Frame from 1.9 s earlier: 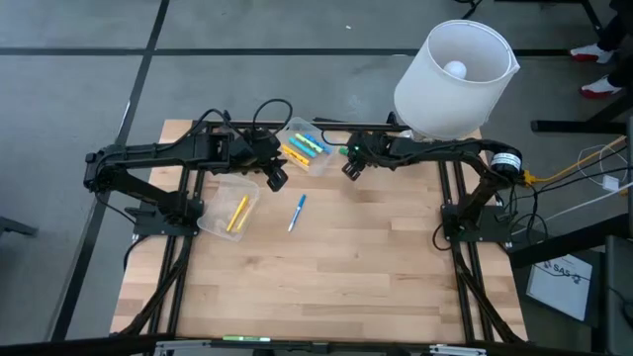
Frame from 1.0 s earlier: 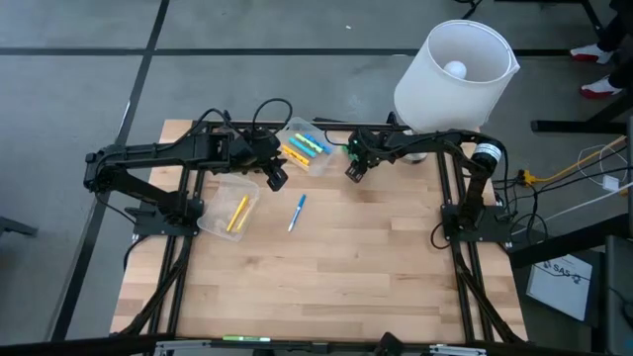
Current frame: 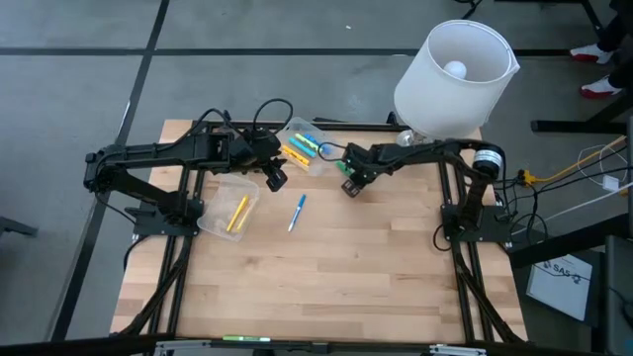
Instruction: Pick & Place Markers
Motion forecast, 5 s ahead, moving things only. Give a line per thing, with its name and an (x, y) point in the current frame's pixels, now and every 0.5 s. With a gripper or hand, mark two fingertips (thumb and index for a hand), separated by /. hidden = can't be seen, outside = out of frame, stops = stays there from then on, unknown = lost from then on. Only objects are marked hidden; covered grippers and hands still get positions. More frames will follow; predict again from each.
green marker: (347, 171) (347, 190) (338, 210) (320, 200) (302, 191) (288, 180) (284, 163) (288, 143) (290, 136) (295, 130) (305, 127)
robot's left gripper: (281, 153)/(286, 160) (280, 152)/(284, 159) (271, 148)/(276, 155) (267, 150)/(272, 157) (264, 152)/(269, 159) (265, 156)/(270, 163) stops
robot's right gripper: (356, 186)/(359, 183) (361, 205)/(362, 202) (352, 217)/(353, 214) (334, 216)/(335, 213) (311, 204)/(311, 200) (295, 190)/(295, 186) (291, 173)/(291, 169) (294, 153)/(296, 150) (294, 149)/(296, 145) (300, 141)/(302, 139) (310, 140)/(313, 138)

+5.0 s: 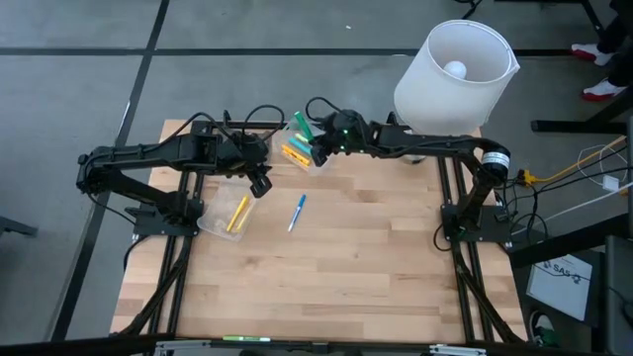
green marker: (305, 127) (312, 130) (310, 139) (307, 149) (305, 155) stops
robot's left gripper: (267, 160)/(271, 168) (266, 158)/(271, 165) (266, 157)/(270, 165) (266, 159)/(271, 166) (267, 163)/(272, 170) (269, 168)/(274, 174) (277, 187)/(281, 194) (291, 194)/(296, 200) (295, 195)/(301, 201) (293, 209)/(300, 215) (291, 212)/(300, 219)
robot's right gripper: (310, 140)/(313, 138) (317, 143)/(319, 141) (316, 153)/(319, 151) (314, 154)/(319, 149) (310, 158)/(314, 152) (302, 181)/(305, 172) (311, 212)/(312, 203) (337, 225)/(338, 214) (345, 220)/(346, 209) (350, 220)/(350, 210) (352, 221)/(353, 210)

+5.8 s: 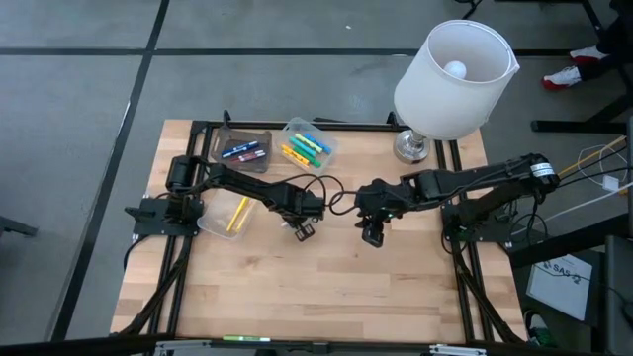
blue and white marker: (296, 214) (287, 210) hidden (288, 175) hidden hidden (243, 142) (244, 145) (244, 149) (245, 152) (248, 153)
robot's left gripper: (294, 218)/(295, 219) (288, 215)/(289, 216) (290, 194)/(290, 196) (284, 180)/(285, 182) (260, 165)/(260, 166) (245, 145)/(246, 146) (231, 128)/(231, 130) (232, 134)/(233, 135) (239, 141)/(239, 142) (241, 143)/(241, 145) (240, 134)/(242, 142)
robot's right gripper: (356, 225)/(358, 215) (354, 225)/(357, 216) (351, 225)/(354, 216) (335, 222)/(335, 212) (332, 214)/(332, 203) (331, 206)/(331, 196) (331, 194)/(332, 183) stops

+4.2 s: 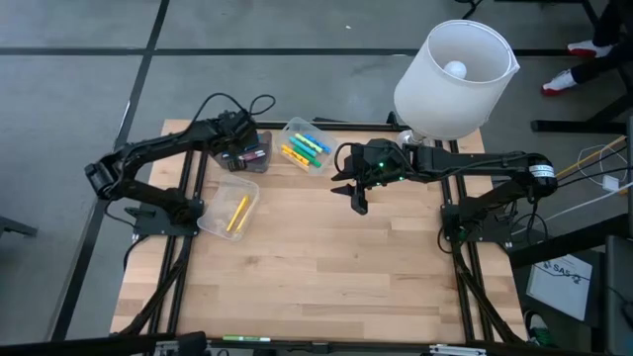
robot's left gripper: (240, 142)/(240, 143) (241, 141)/(242, 147) (246, 131)/(249, 138) (266, 154)/(269, 162) (278, 199)/(278, 206) (269, 233)/(267, 240) (247, 268)/(242, 276) (236, 292)/(229, 302) (234, 313)/(230, 324) (234, 332)/(228, 344) (237, 331)/(233, 343)

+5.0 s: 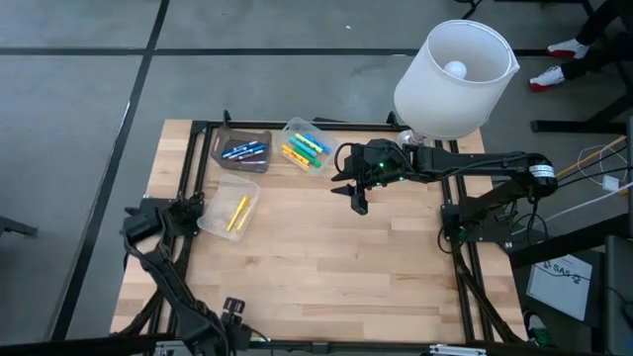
light green and white marker: (246, 338) (240, 315) (240, 309) (244, 309) (251, 309) (255, 306) (255, 305) hidden hidden hidden hidden
hand on the left: outside outside (2, 247)/(7, 244) (28, 211)/(34, 207) (56, 178)/(63, 175) (73, 140)/(80, 138) (88, 118)/(96, 116) (116, 113)/(130, 112) (124, 101)/(137, 98) (97, 108)/(106, 108) (98, 109)/(106, 109)
hand on the right: outside (46, 276)/(61, 275) (73, 242)/(87, 242) (101, 202)/(114, 204) (127, 172)/(139, 176) (137, 143)/(149, 147) (147, 124)/(157, 128) (151, 126)/(160, 130) (115, 128)/(125, 133) outside outside
robot's left gripper: (237, 331)/(233, 343) (232, 300)/(231, 311) (236, 300)/(234, 311) (240, 308)/(240, 309) (245, 311)/(245, 311) (257, 302)/(257, 302) (260, 309)/(261, 311) (263, 298)/(264, 314) (258, 299)/(258, 312) (258, 303)/(258, 308) (257, 304)/(258, 306)

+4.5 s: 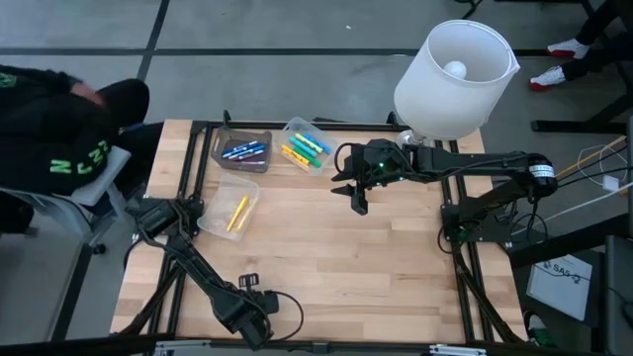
light green and white marker: hidden hidden hidden hidden hidden (284, 233) (272, 219) (252, 196) (233, 163) (232, 153) (230, 147)
hand on the left: (97, 108)/(106, 108) (98, 109)/(106, 109) (99, 110)/(107, 110) (100, 112)/(108, 112) (100, 112)/(108, 112) (100, 112)/(108, 112) (100, 98)/(114, 96) (103, 95)/(127, 87) (95, 95)/(125, 93) (89, 95)/(119, 91) (88, 95)/(119, 91)
robot's left gripper: (258, 303)/(258, 308) (257, 304)/(258, 306) (257, 303)/(257, 305) (269, 290)/(270, 291) (284, 260)/(285, 262) (292, 237)/(293, 238) (278, 212)/(279, 213) (255, 191)/(256, 192) (236, 160)/(237, 160) (237, 148)/(238, 149) (235, 143)/(236, 144)

